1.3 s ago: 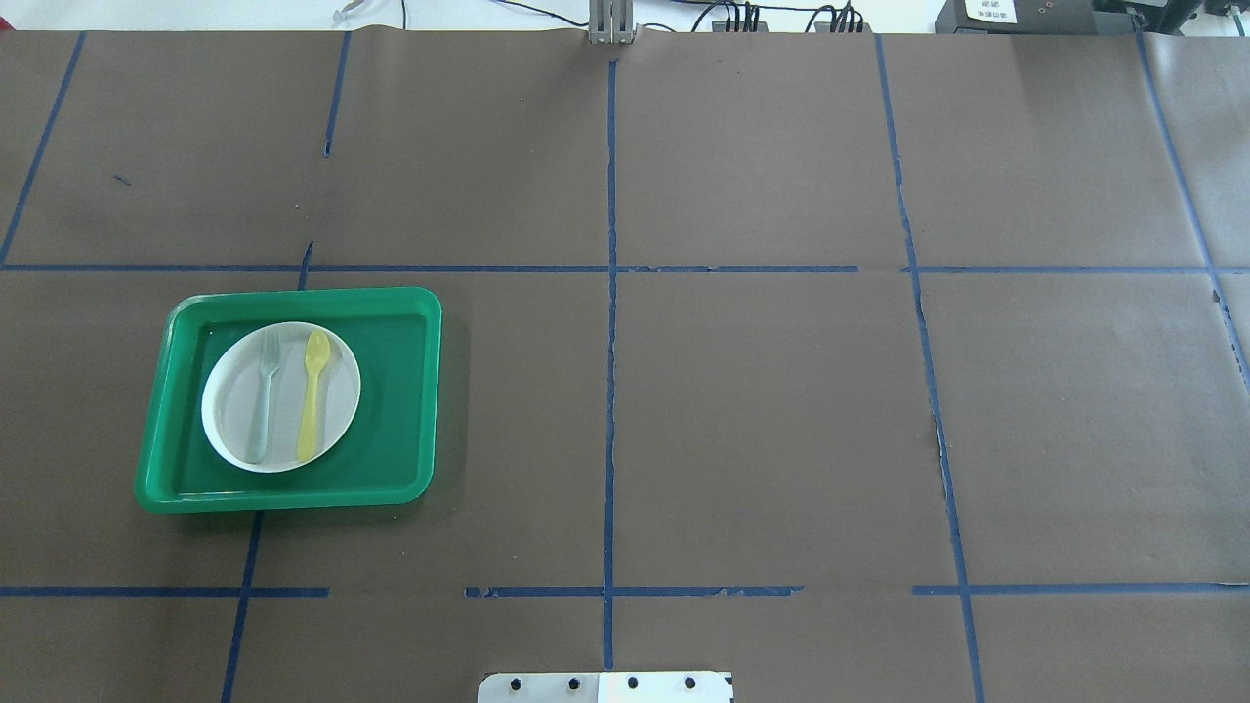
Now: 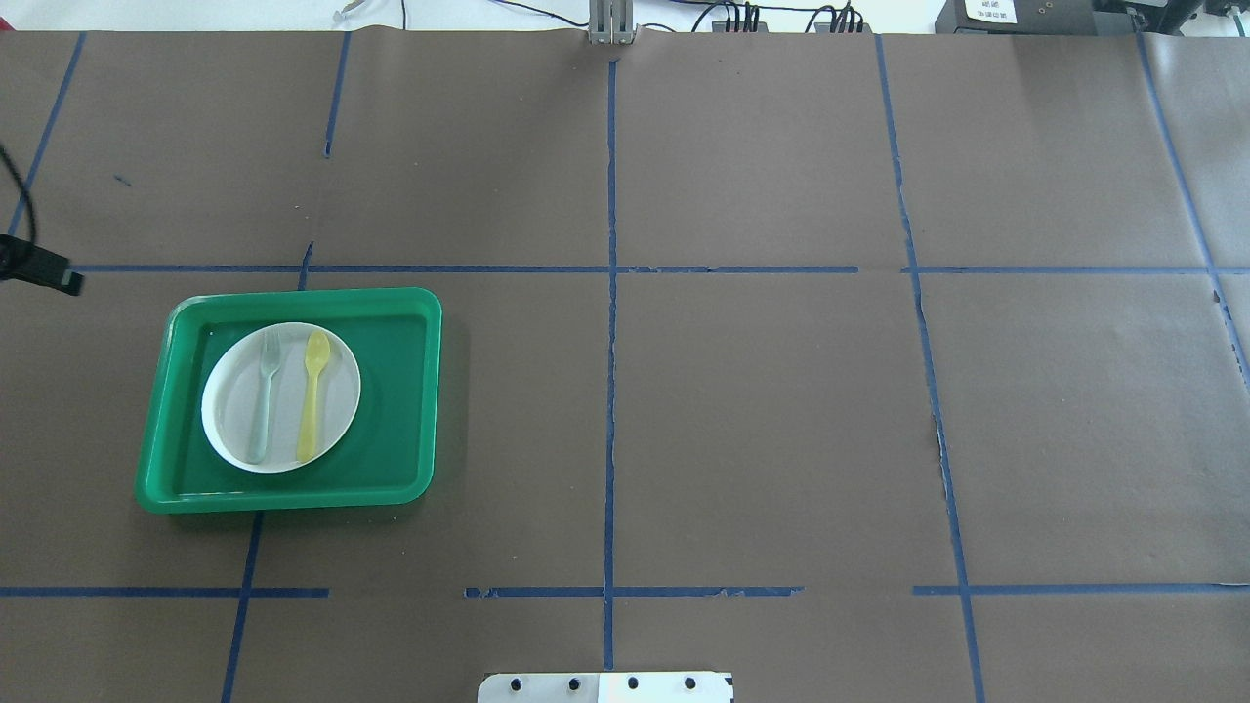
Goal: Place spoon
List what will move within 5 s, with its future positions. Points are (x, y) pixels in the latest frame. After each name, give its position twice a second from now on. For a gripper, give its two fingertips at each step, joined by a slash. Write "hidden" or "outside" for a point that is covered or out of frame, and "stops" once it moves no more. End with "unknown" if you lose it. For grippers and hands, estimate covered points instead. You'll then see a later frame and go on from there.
yellow plastic spoon: (312, 392) (312, 392) (312, 392) (312, 392) (312, 392) (312, 392) (309, 394) (315, 387) (326, 380) (352, 389) (378, 397)
robot's left gripper: outside/(71, 286) (202, 336)/(274, 342) (255, 374)/(325, 376) (282, 383)/(341, 384) (295, 387)/(334, 388) (295, 389)/(331, 389) (303, 389)/(325, 390) (305, 386)/(316, 386) (330, 373)/(342, 372) (380, 391)/(391, 390) (361, 394)/(410, 389)

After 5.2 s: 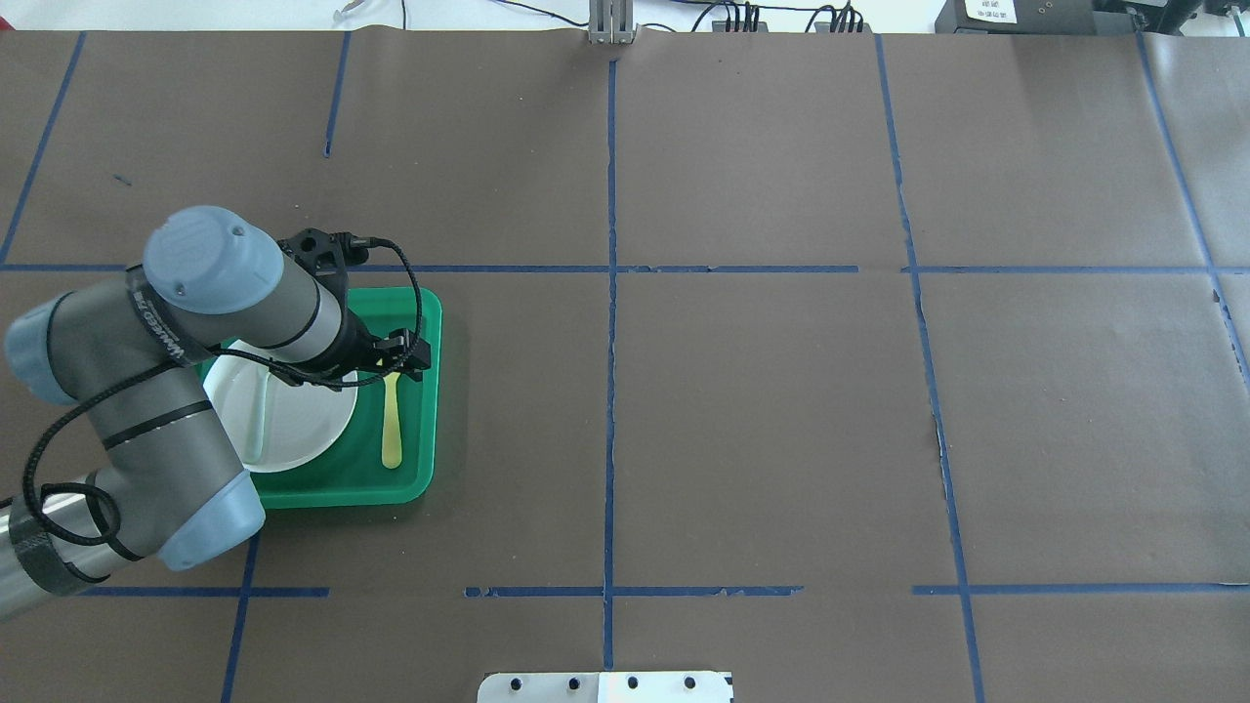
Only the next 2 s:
robot's left gripper: (345, 382)/(415, 374) (185, 282)/(263, 290) outside outside outside

